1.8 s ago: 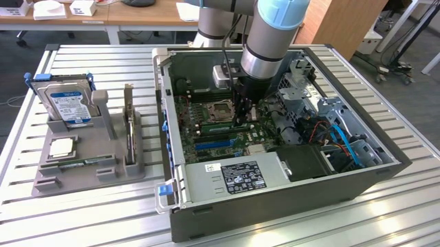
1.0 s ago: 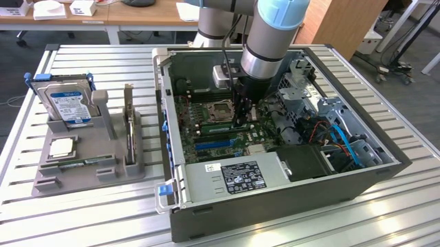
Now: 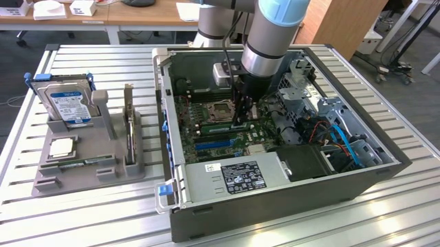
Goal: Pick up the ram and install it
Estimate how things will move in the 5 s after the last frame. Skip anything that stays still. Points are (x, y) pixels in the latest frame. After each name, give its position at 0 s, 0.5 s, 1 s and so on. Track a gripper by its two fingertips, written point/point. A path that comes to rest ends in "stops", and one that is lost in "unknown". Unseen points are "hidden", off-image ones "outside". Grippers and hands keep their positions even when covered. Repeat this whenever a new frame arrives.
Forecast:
gripper: (236, 122)/(237, 125) (237, 120)/(238, 122) (238, 116)/(239, 119) (239, 114)/(240, 116) (239, 111)/(240, 114) stops

